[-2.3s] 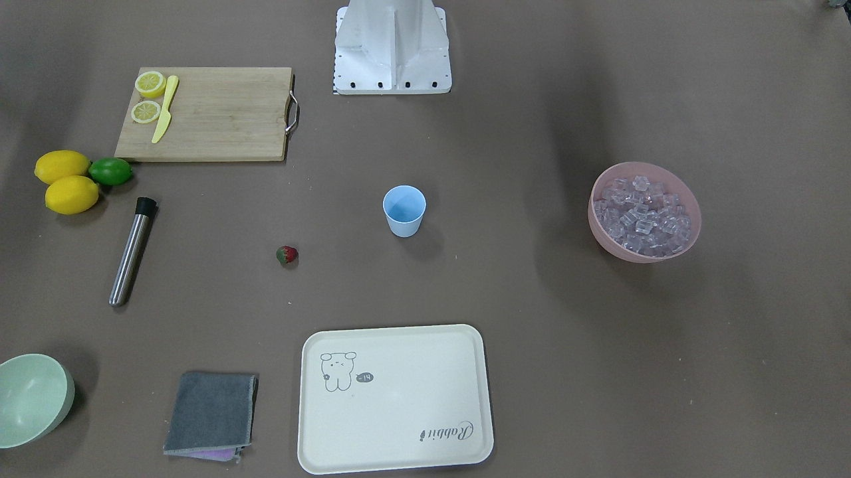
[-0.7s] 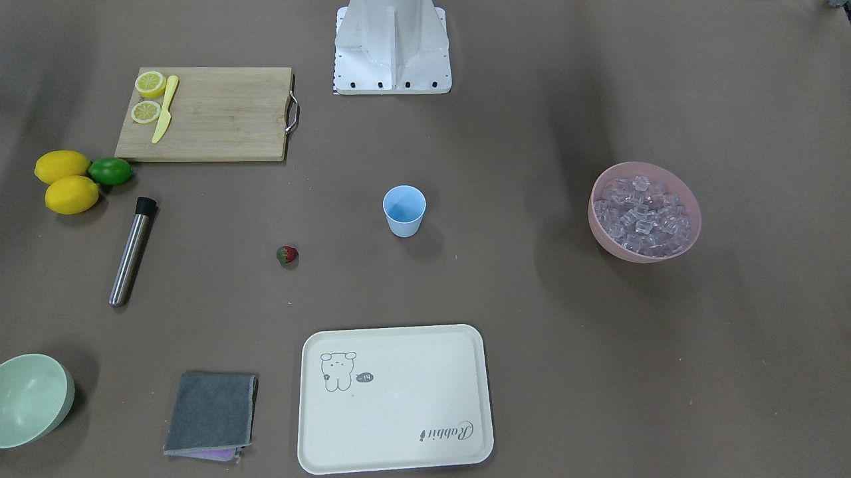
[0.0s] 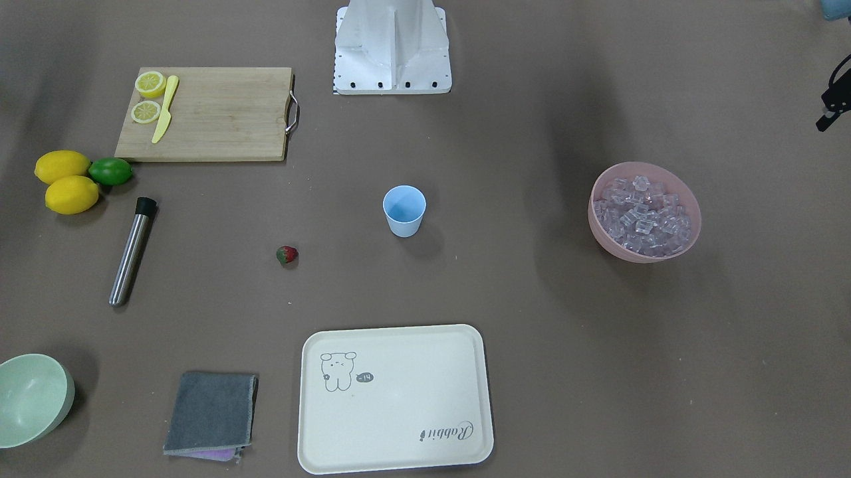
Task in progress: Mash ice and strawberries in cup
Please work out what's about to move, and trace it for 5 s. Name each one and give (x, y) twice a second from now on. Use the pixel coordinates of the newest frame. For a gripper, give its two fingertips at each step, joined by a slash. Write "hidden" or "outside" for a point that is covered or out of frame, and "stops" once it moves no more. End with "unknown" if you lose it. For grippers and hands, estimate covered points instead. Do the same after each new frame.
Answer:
robot's left gripper: outside/(821, 129) (831, 157)/(781, 148) (809, 165)/(760, 157) (749, 180)/(703, 177) (692, 176)/(648, 176) (657, 177)/(620, 174) (650, 180)/(619, 177) (653, 181)/(623, 178) (652, 183)/(624, 181) (649, 185)/(628, 183) (646, 183)/(634, 183)

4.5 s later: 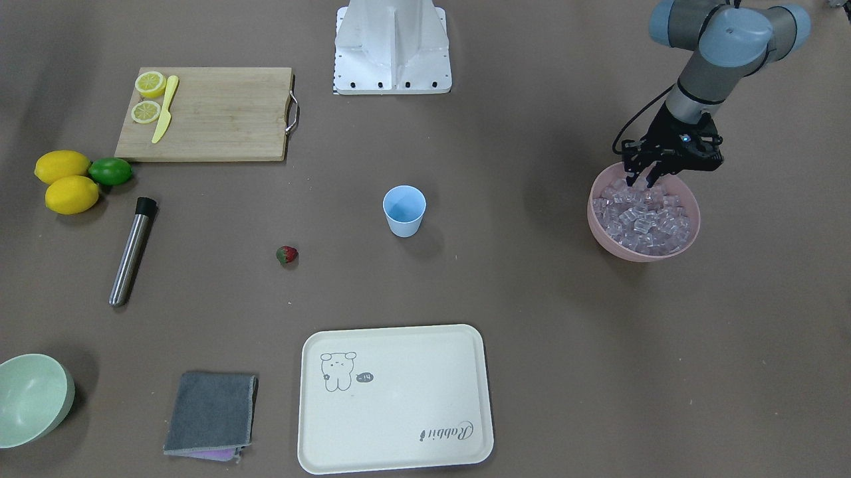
clear ice cube: (640, 185) (640, 180) (634, 177) (558, 181) (482, 185) (438, 183) (415, 189) (409, 202) (403, 214) stops
robot's left gripper: (649, 185)/(628, 184) (646, 183)/(634, 183) (645, 179)/(633, 178) (592, 192)/(580, 191) (495, 189)/(483, 189) (436, 183)/(423, 182) (421, 188)/(408, 187) (416, 197)/(403, 196) (433, 198)/(393, 195) (525, 206)/(477, 201) (630, 201)/(582, 203)

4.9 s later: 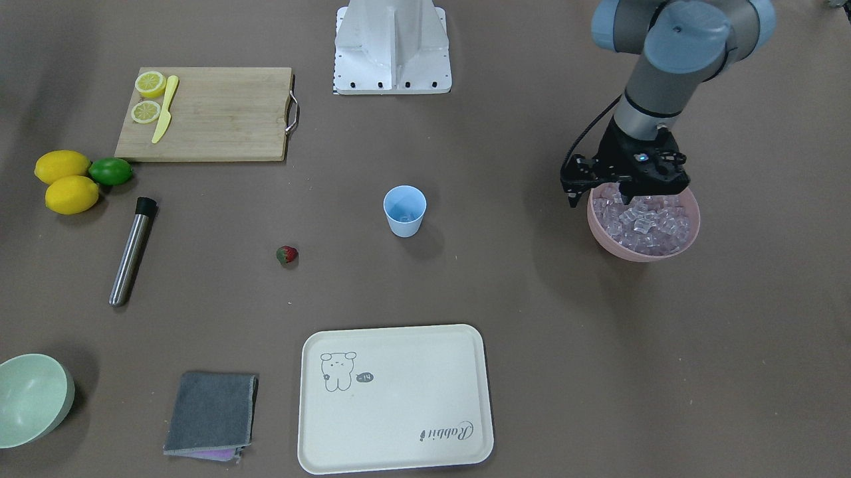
clear ice cube: (621, 190) (621, 190) (621, 190) (621, 190) (620, 190) (619, 190) (619, 188) (621, 184) (589, 182) (529, 183) (473, 186)
robot's left gripper: (619, 203)/(571, 205) (655, 201)/(607, 208) (660, 198)/(615, 209) (646, 184)/(604, 196) (649, 182)/(608, 193) (641, 186)/(603, 195) (625, 188)/(607, 192) (626, 180)/(611, 184) (640, 182)/(624, 185) (588, 190)/(570, 193) (472, 188)/(455, 190)

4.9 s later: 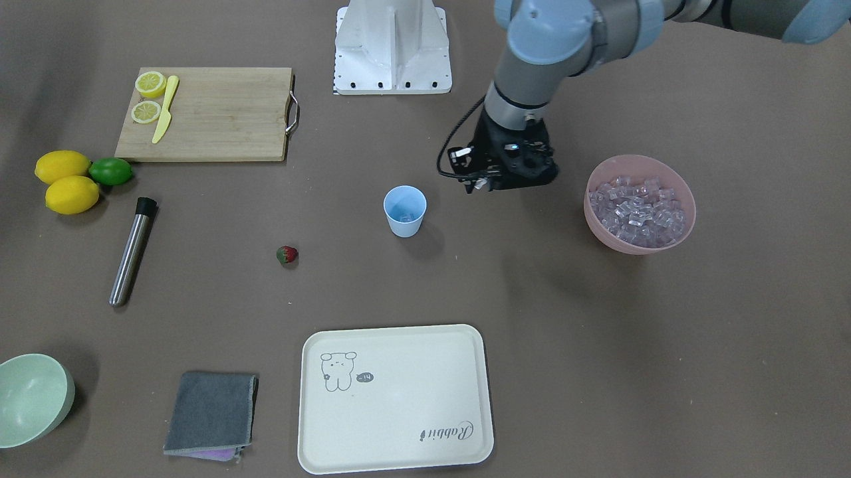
clear ice cube: (479, 185) (439, 196) (403, 207) (403, 211) stops
robot's left gripper: (489, 188)/(471, 190) (425, 203)/(408, 205) (416, 207)/(399, 208) (429, 208)/(397, 210) (506, 204)/(469, 202) (582, 211)/(544, 203) (639, 228)/(602, 215) (650, 235)/(616, 221) (652, 239)/(619, 225) (648, 237)/(615, 225) (642, 235)/(614, 224)

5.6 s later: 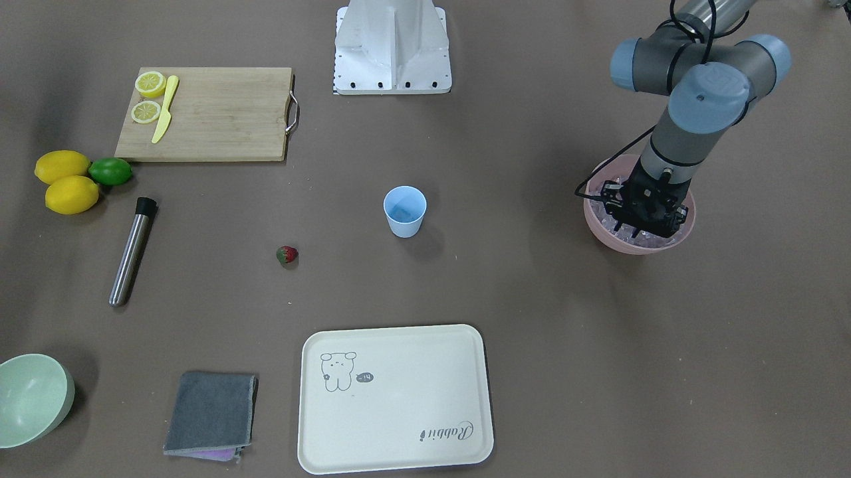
clear ice cube: (626, 234) (592, 220) (558, 206) (488, 187) (421, 182) (405, 196) (405, 210) stops
robot's left gripper: (635, 234)/(618, 228) (645, 228)/(632, 223) (613, 209)/(599, 204) (490, 176)/(477, 173) (424, 177)/(411, 175) (414, 187)/(400, 186) (438, 196)/(397, 191) (500, 187)/(450, 179) (516, 177)/(466, 168) stops
robot's right gripper: outside outside outside outside (59, 168)/(16, 185) (143, 180)/(98, 196) (245, 190)/(198, 203) (295, 222)/(249, 231) (305, 249)/(263, 254) (299, 254)/(273, 257) (306, 248)/(291, 251)

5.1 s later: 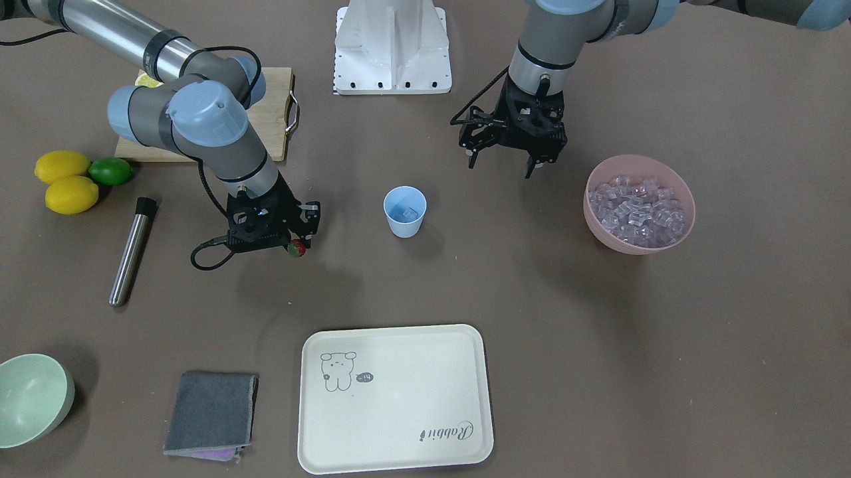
red strawberry: (296, 247) (344, 220) (388, 196) (395, 205) (403, 214) stops
robot's left gripper: (525, 176)/(474, 167) (566, 178)/(515, 167) (592, 183)/(541, 172) (594, 184)/(543, 174) (595, 185)/(544, 176) (604, 187)/(553, 179) (643, 187)/(590, 184) (662, 179)/(608, 177) (664, 174)/(609, 172) (667, 173)/(613, 172) (671, 174)/(616, 174)
robot's right gripper: (309, 246)/(293, 249) (362, 215)/(346, 219) (400, 196)/(384, 199) (411, 195)/(395, 198) (426, 199)/(393, 203) (408, 203)/(358, 209) (276, 227)/(224, 233) (163, 275)/(109, 274) (130, 291)/(77, 290) (129, 295)/(89, 294) (146, 289)/(111, 289)

